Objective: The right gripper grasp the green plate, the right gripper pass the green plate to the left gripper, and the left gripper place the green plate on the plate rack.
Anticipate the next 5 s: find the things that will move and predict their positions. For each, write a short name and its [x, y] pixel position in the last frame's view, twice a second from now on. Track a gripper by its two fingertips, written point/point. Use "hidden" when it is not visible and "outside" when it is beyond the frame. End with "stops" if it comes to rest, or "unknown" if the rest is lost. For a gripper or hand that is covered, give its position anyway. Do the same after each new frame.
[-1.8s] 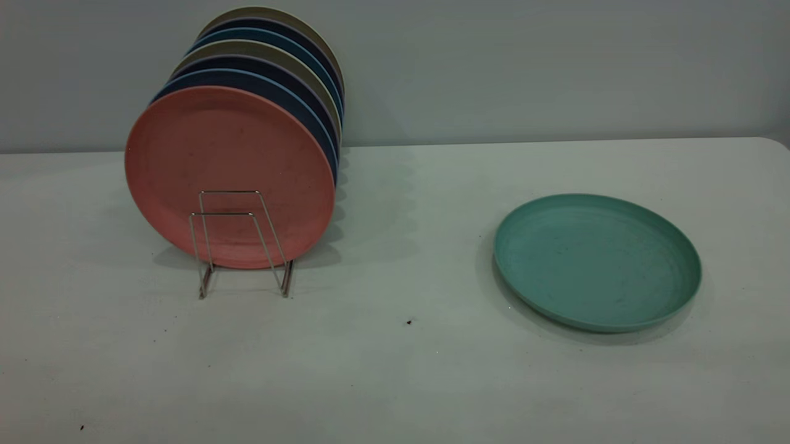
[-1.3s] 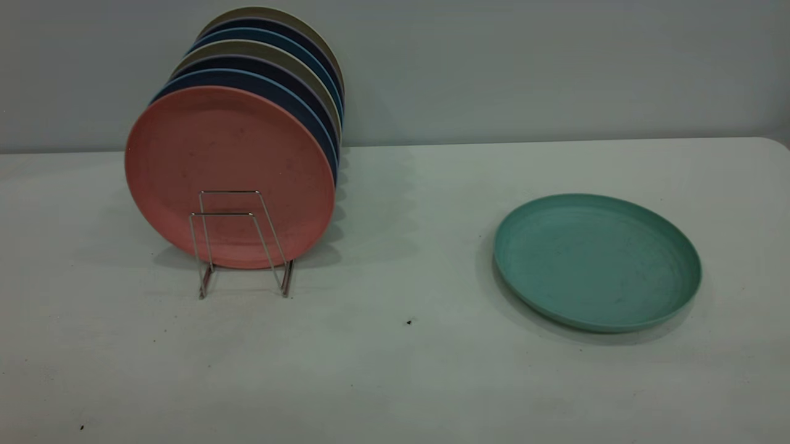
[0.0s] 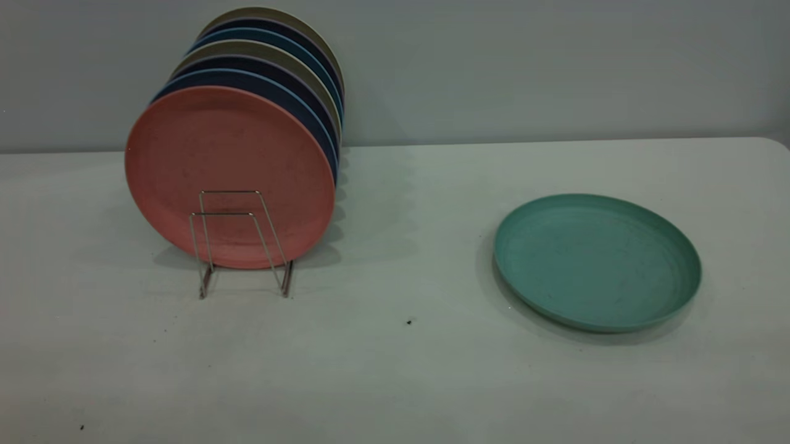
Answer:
green plate: [597, 261] [597, 261] [597, 261] [597, 261] [597, 261] [578, 261] [532, 249] [473, 222] [436, 220] [385, 199] [202, 136]
robot's left gripper: outside outside outside/[20, 58] [262, 129]/[305, 122] [331, 190]/[373, 184] [333, 194]/[375, 188] [335, 180]/[377, 173] [360, 197]/[400, 185] [374, 192]/[384, 189] [359, 176]/[368, 174] [174, 75]/[179, 80]
robot's right gripper: outside outside outside [698, 214]/[739, 226] [695, 250]/[726, 270] [658, 266]/[682, 288] [620, 264]/[621, 265] [556, 223]/[556, 224] [511, 228]/[512, 228] [535, 140]/[549, 169] outside/[676, 21]

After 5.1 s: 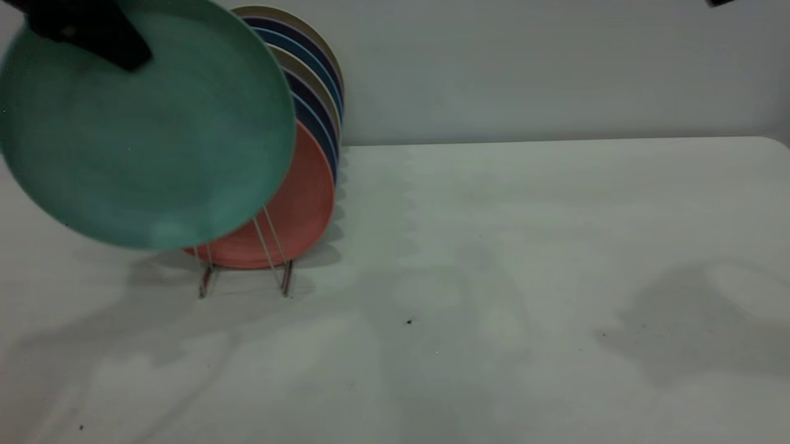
green plate: [147, 117] [153, 113] [159, 109] [165, 105] [181, 134] [196, 164] [212, 195] stops
robot's left gripper: [141, 50]/[145, 58] [149, 14]/[145, 28] outside/[157, 9] [181, 42]/[177, 55] [199, 82]/[195, 93] [204, 95]/[201, 107] [205, 87]/[199, 121] outside outside outside outside

